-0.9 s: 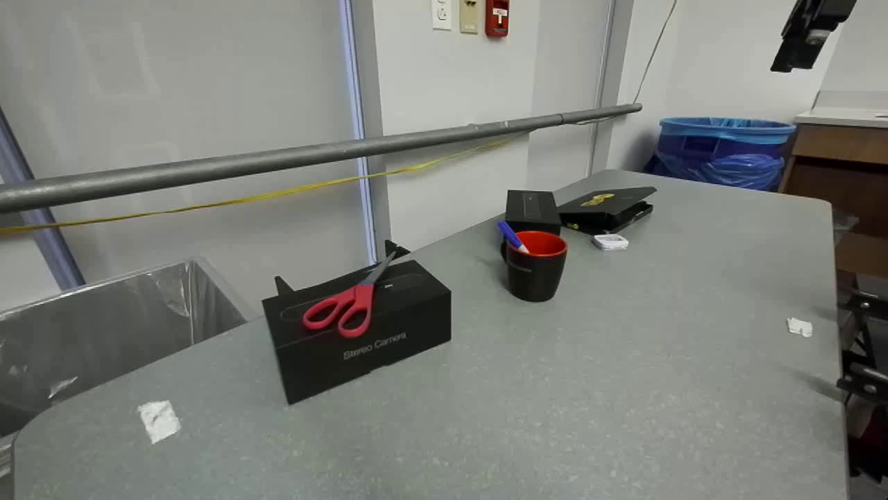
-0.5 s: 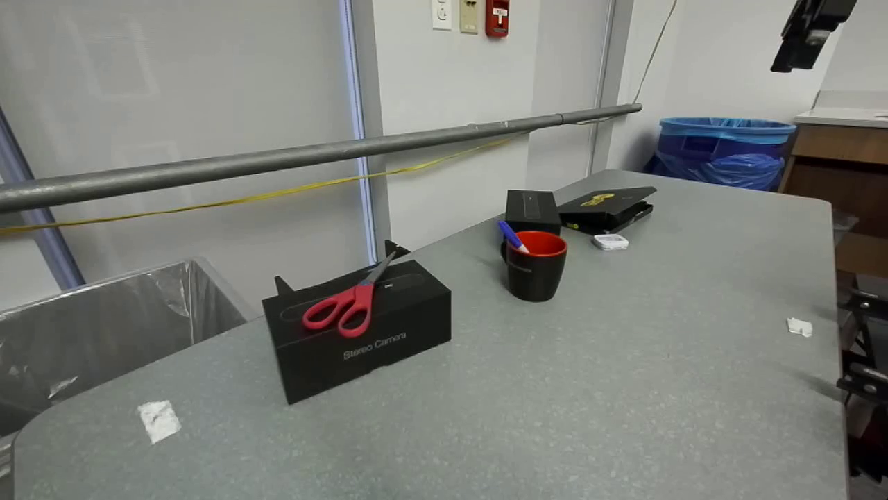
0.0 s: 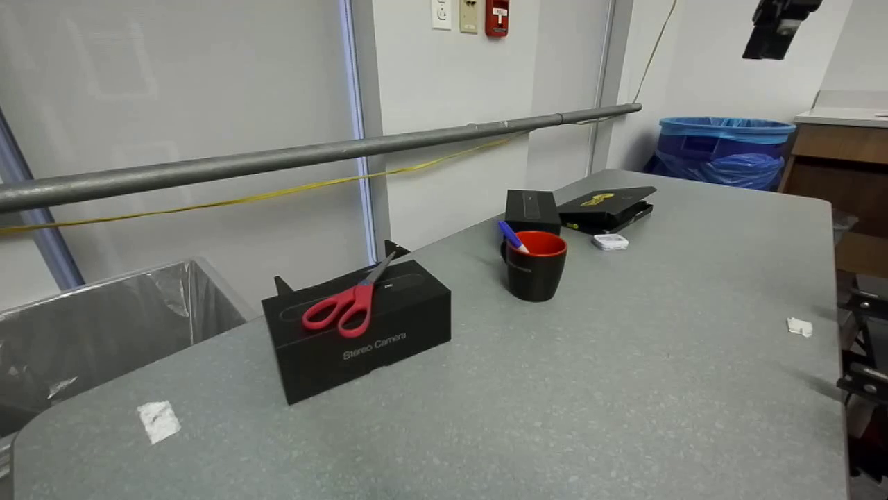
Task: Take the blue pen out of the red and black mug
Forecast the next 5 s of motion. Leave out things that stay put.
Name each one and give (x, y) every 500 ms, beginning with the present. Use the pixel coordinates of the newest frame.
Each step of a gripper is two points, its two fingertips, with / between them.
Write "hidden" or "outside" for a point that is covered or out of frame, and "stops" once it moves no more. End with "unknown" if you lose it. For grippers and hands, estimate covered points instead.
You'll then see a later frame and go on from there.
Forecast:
blue and white pen: (526, 253) (526, 253) (526, 253) (526, 253) (526, 253) (526, 253) (526, 253) (526, 253) (526, 253) (526, 252) (535, 233)
black robot gripper: (751, 58)/(776, 58) (666, 53)/(685, 53) (664, 63)/(661, 61) (653, 85)/(639, 81) (614, 132)/(607, 123) (575, 178)/(575, 165) (540, 215)/(543, 197) (514, 235)/(519, 214) (500, 239)/(507, 222) (498, 235)/(502, 227) (505, 212)/(508, 207)

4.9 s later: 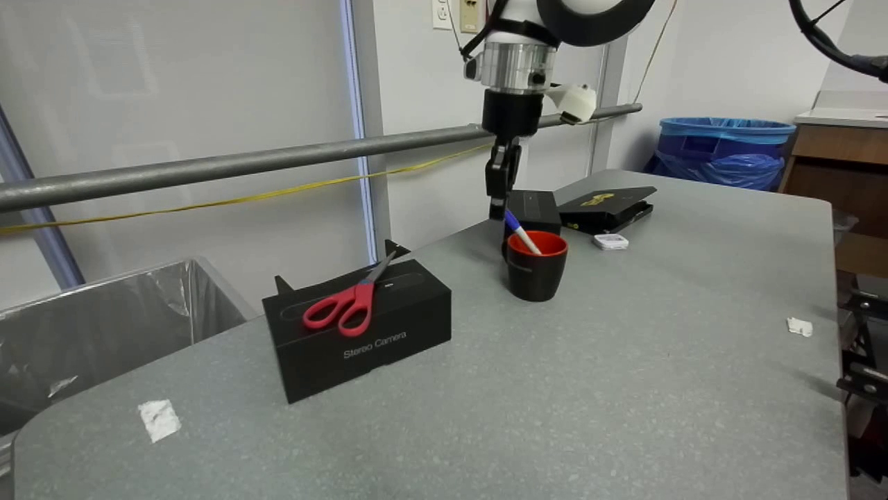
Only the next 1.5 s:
blue and white pen: (526, 239) (596, 193) (668, 245) (677, 275)
black robot gripper: (497, 218)/(499, 212) (562, 174)/(563, 169) (631, 236)/(629, 230) (639, 270)/(636, 263)

